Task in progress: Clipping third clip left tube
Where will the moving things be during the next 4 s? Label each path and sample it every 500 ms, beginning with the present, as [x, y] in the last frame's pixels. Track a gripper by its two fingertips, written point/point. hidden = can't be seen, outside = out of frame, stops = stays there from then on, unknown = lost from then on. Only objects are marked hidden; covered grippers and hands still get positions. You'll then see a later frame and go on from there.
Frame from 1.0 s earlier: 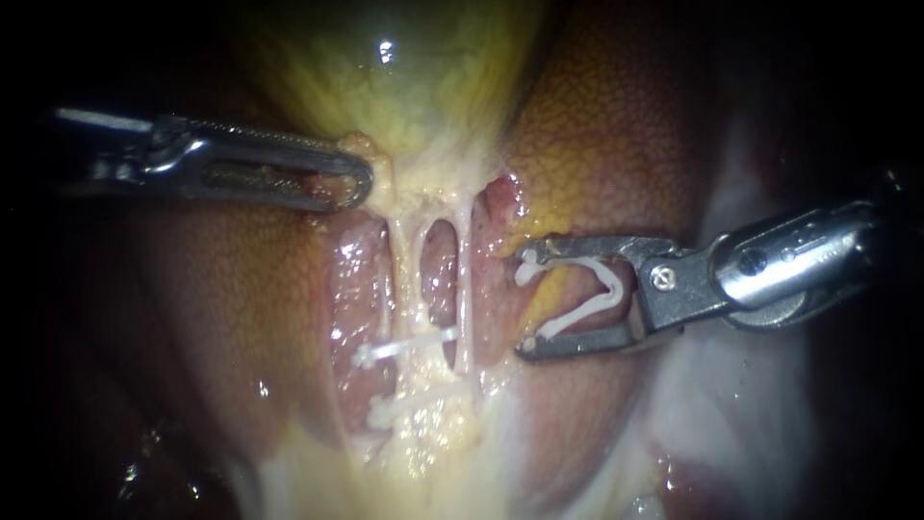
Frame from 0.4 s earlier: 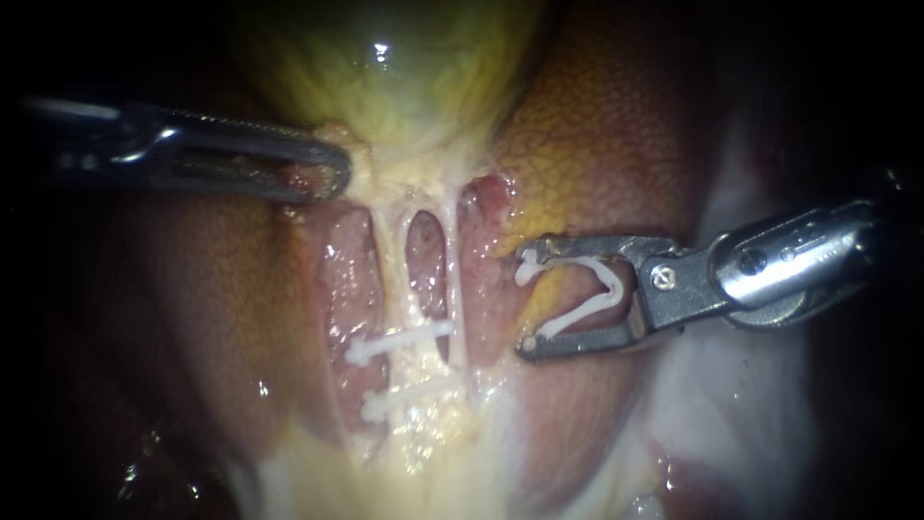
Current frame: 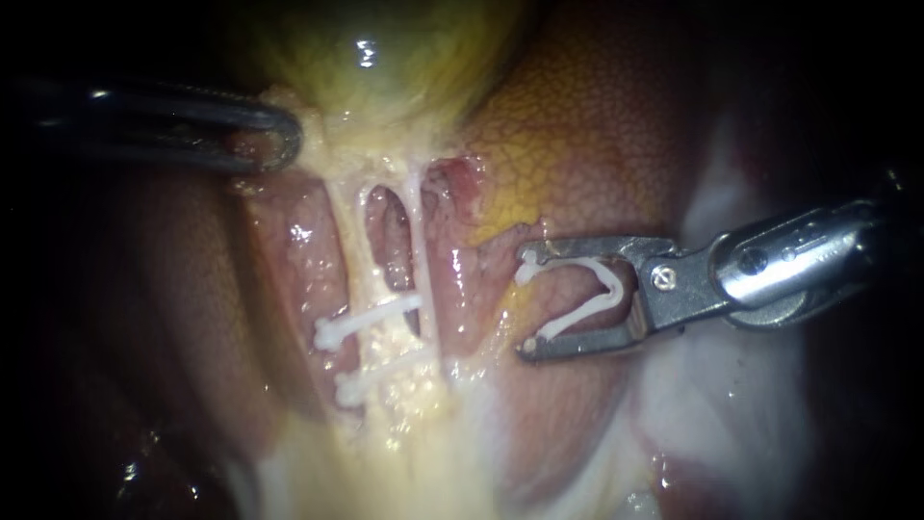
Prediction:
white surgical clip: [572, 296] [550, 299] [517, 303] [484, 291] [451, 279] [412, 269] [368, 269] [359, 264] [361, 254]
right gripper: [520, 251]/[518, 351] [494, 256]/[497, 358] [458, 260]/[465, 367] [426, 249]/[433, 351] [395, 237]/[401, 336] [356, 229]/[363, 323] [303, 233]/[319, 325] [290, 229]/[310, 321] [293, 217]/[310, 308]

